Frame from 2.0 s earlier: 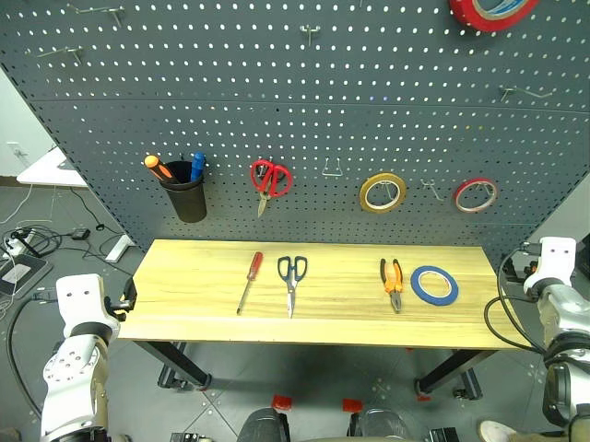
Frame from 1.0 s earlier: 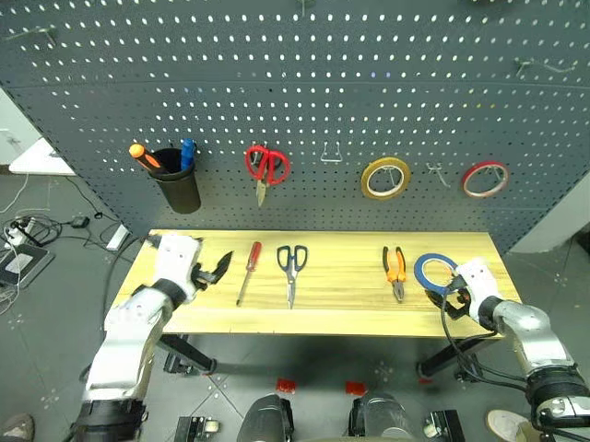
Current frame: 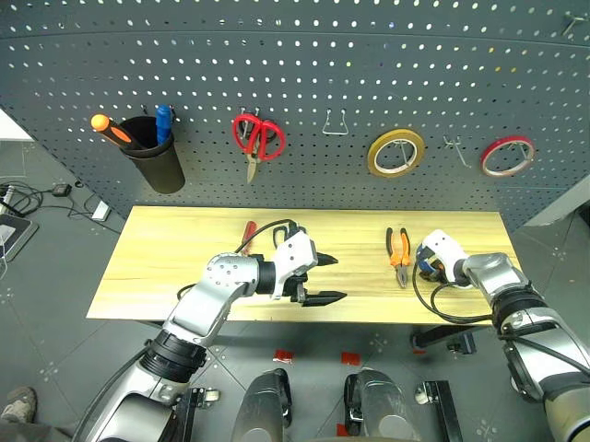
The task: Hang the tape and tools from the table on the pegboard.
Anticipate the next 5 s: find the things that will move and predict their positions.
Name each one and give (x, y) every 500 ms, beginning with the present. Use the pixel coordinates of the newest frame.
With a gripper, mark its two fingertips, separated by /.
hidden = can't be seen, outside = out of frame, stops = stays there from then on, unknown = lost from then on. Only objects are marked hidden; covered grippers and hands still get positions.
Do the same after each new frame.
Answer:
blue tape roll: (441, 261) (455, 244) (468, 201) (458, 161) (444, 161) (445, 152) (440, 145) (437, 138) (446, 141) stops
orange and black pliers: (399, 255) (402, 255) (397, 252) (395, 251) (391, 247) (392, 241) (386, 236) (364, 232) (316, 57) (312, 32) (322, 63)
blue-handled scissors: (289, 254) (291, 253) (288, 252) (286, 253) (282, 251) (280, 245) (275, 243) (272, 243) (275, 242) stops
red-handled screwdriver: (244, 255) (247, 253) (241, 253) (240, 254) (236, 253) (234, 247) (228, 246) stops
left gripper: (338, 262)/(348, 295) (347, 239)/(361, 272) (358, 199)/(376, 231) (361, 183)/(382, 215) (303, 248)/(315, 278) (288, 258)/(299, 290) (287, 250)/(300, 282) (267, 216)/(289, 246) (244, 195)/(273, 215) (264, 177)/(292, 197) (264, 181)/(292, 201)
right gripper: (419, 274)/(439, 264) (432, 261)/(442, 255) (438, 224)/(448, 218) (431, 185)/(442, 178) (388, 254)/(420, 247) (375, 242)/(405, 239) (376, 240)/(395, 238) (354, 239)/(367, 237) (299, 77)/(322, 75) (292, 44)/(319, 46) (304, 81)/(329, 80)

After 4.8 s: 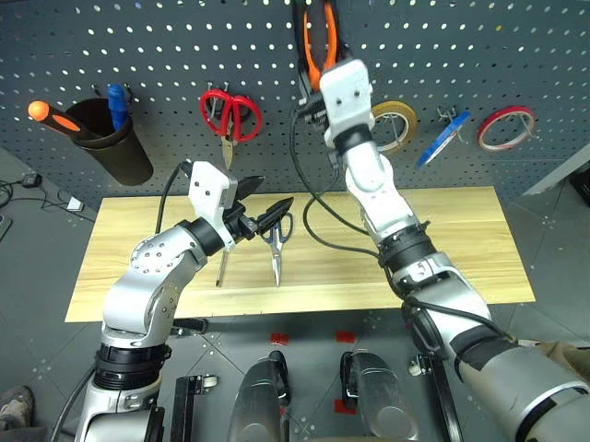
orange and black pliers: (319, 53) (326, 77) (332, 81) (337, 83) (340, 83) (336, 82) stops
blue-handled scissors: (277, 242) (277, 242) (278, 241) (279, 240) (279, 239) (278, 239) (264, 203) (233, 150) (225, 137) (230, 137) (235, 131)
left gripper: (266, 177)/(294, 197) (261, 188)/(289, 207) (255, 223)/(289, 232) (254, 251)/(291, 251) (268, 254)/(287, 253) (270, 256)/(279, 256) (257, 224)/(264, 226) (227, 176)/(235, 179) (207, 164)/(233, 169) (194, 210)/(232, 213) (192, 231)/(227, 232)
right gripper: (301, 74)/(325, 72) (309, 93)/(334, 92) (306, 184)/(330, 167) (304, 260)/(328, 231) (305, 267)/(328, 239) (308, 260)/(333, 230) (304, 243)/(333, 204) (307, 225)/(339, 187) (302, 212)/(336, 174) (291, 231)/(322, 199) (278, 251)/(307, 221)

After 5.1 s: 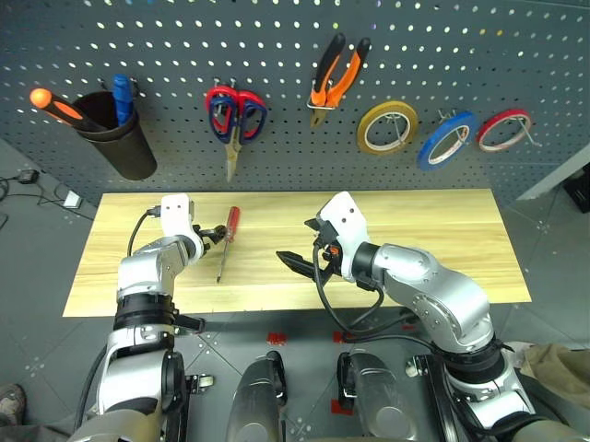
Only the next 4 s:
blue tape roll: (447, 140) (443, 138) (439, 137) (446, 139) (442, 141) (437, 144) (433, 147) (421, 150) (415, 163)
orange and black pliers: (335, 81) (333, 78) (327, 78) (333, 79) (331, 81) (329, 86) (327, 92) (318, 100) (321, 115)
blue-handled scissors: (236, 130) (232, 127) (228, 127) (231, 127) (230, 129) (230, 133) (232, 136) (228, 145) (237, 155)
red-handled screwdriver: (228, 241) (225, 241) (217, 241) (191, 197) (90, 57) (71, 59) (103, 97) (119, 119) (141, 131)
left gripper: (194, 229)/(227, 229) (208, 236)/(233, 236) (218, 230)/(228, 234) (192, 180)/(203, 186) (76, 24)/(95, 29) (50, 21)/(74, 26) (28, 28)/(88, 40) (77, 137)/(139, 140) (129, 207)/(178, 207)
right gripper: (276, 252)/(304, 222) (269, 253)/(298, 223) (270, 248)/(298, 215) (262, 234)/(290, 191) (250, 207)/(282, 163) (246, 186)/(281, 144) (243, 180)/(280, 138) (270, 199)/(303, 161) (324, 225)/(357, 201)

